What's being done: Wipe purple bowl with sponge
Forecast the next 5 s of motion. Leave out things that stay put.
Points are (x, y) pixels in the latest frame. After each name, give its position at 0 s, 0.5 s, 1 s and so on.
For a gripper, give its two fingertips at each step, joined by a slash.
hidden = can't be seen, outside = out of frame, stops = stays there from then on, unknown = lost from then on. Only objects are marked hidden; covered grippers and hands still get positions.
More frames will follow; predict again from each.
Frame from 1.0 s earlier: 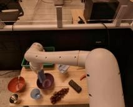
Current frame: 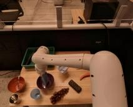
blue sponge: (45, 79) (45, 80) (45, 80) (46, 81) (46, 81) (46, 81) (47, 82) (47, 82) (48, 83) (48, 83) (48, 84)
purple bowl: (46, 82) (46, 82) (46, 82) (46, 82) (46, 82) (46, 82) (46, 83) (46, 83) (46, 83) (46, 84) (46, 84)
robot's right gripper: (42, 75)/(41, 76) (43, 77)/(42, 78) (43, 78)/(43, 79) (44, 78)/(43, 79) (44, 78)/(43, 79) (44, 78)/(44, 79) (45, 79)/(44, 80) (45, 79)/(44, 80) stops

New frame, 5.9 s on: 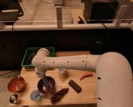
blue sponge: (46, 82) (43, 83) (42, 86) (43, 89) (47, 90) (49, 87) (50, 83) (44, 81) (43, 83) (46, 84) (48, 84)
purple bowl: (46, 85) (46, 85) (46, 85) (46, 86) (46, 88) (47, 88) (47, 87) (47, 85) (47, 84) (47, 85) (47, 86)
light blue cup: (36, 96) (36, 96) (36, 96) (36, 97) (36, 99) (36, 100) (37, 98) (38, 98) (38, 98) (38, 98) (38, 99)
robot's right gripper: (42, 78)/(41, 78) (39, 79)/(39, 80) (38, 82)/(37, 82) (40, 84)/(39, 85) (43, 85)/(43, 86) (46, 81)/(45, 81) (46, 76)/(46, 77) (40, 76)/(40, 77) (39, 78)/(38, 79) (40, 82)/(40, 83) (43, 83)/(43, 84)

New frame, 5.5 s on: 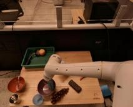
blue sponge: (51, 85) (51, 81) (47, 80) (45, 81) (44, 83) (44, 85) (46, 86) stops
purple bowl: (47, 87) (47, 86) (48, 84) (47, 83) (47, 83) (47, 83) (47, 84) stops
robot's right gripper: (47, 79)/(47, 80) (47, 75)/(47, 76) (43, 74)/(43, 75) (41, 74)/(40, 75) (38, 78)/(38, 79) (40, 81)/(40, 82) (42, 82)/(42, 83) stops

